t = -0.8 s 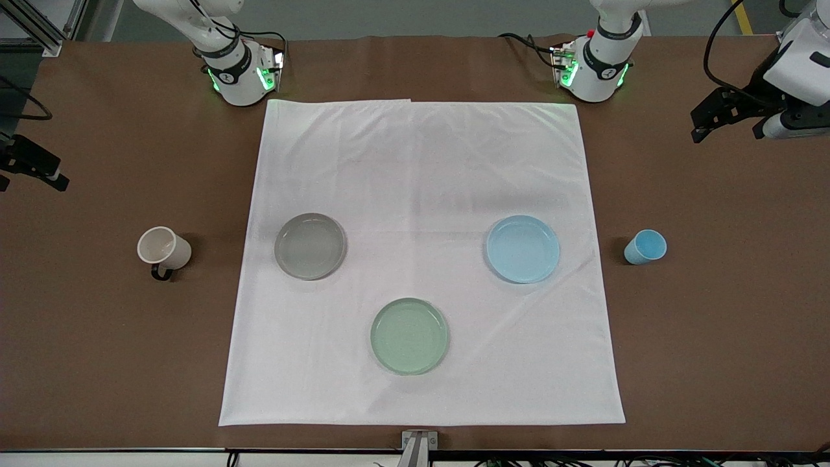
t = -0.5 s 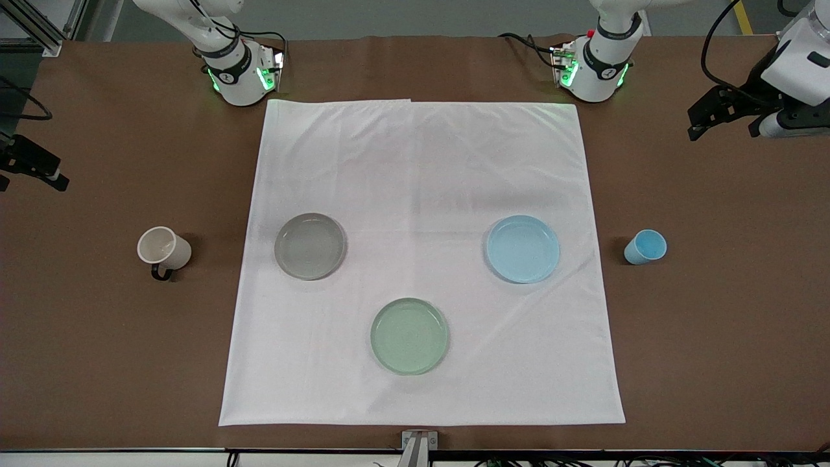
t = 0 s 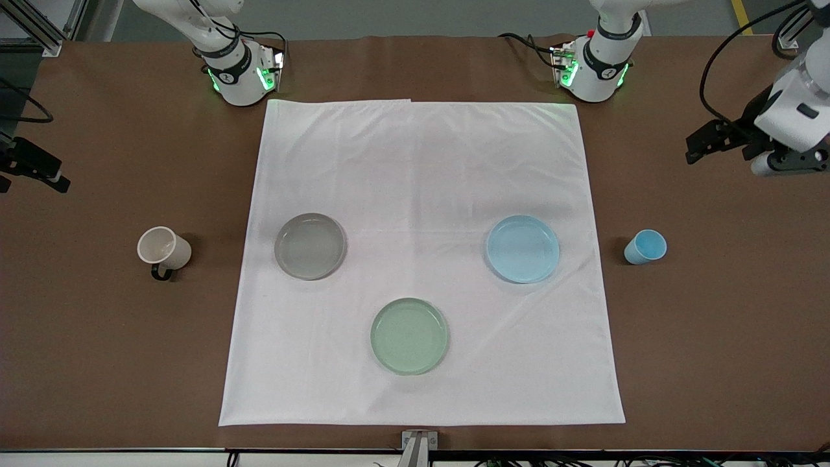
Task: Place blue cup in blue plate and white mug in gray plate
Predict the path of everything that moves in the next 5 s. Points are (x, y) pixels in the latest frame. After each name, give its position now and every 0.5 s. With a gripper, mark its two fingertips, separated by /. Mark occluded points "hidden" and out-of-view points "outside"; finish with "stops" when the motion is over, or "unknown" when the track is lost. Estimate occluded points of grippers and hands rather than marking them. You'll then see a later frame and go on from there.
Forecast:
blue cup: (646, 246) (646, 246) (645, 246) (645, 246) (634, 248) (604, 251) (574, 254) (549, 256) (536, 253) (523, 250) (521, 246)
white mug with black handle: (163, 250) (163, 250) (163, 250) (163, 250) (164, 251) (164, 251) (164, 251) (181, 250) (236, 245) (291, 239) (307, 238)
robot's left gripper: (691, 158)/(743, 154) (664, 220)/(706, 216) (659, 244)/(691, 239) (652, 248)/(672, 245) (658, 249)/(660, 249) (636, 253)/(638, 252) (591, 254)/(592, 253) (552, 254)/(553, 253) (524, 257)/(525, 256) (529, 245)/(530, 245) (526, 252)/(544, 241)
robot's right gripper: (9, 187)/(64, 187) (33, 204)/(84, 204) (96, 264)/(139, 265) (129, 282)/(165, 281) (143, 274)/(173, 274) (153, 274)/(170, 273) (158, 274)/(166, 274) (167, 273)/(174, 272) (271, 252)/(279, 251) (302, 258)/(310, 258) (302, 264)/(309, 264)

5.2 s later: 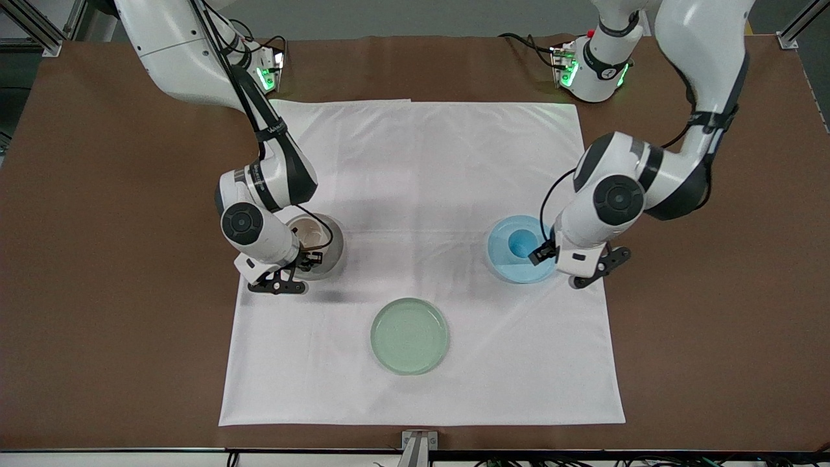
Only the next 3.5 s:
robot's left gripper: (539, 256)/(566, 239) (648, 255)/(691, 235) (719, 211)/(773, 198) (713, 179)/(771, 170) (726, 149)/(782, 145) (701, 143)/(757, 141) stops
robot's right gripper: (302, 264)/(309, 265) (281, 250)/(308, 251) (155, 187)/(197, 190) (83, 188)/(127, 187) (18, 188)/(73, 187) (4, 187)/(61, 187) stops

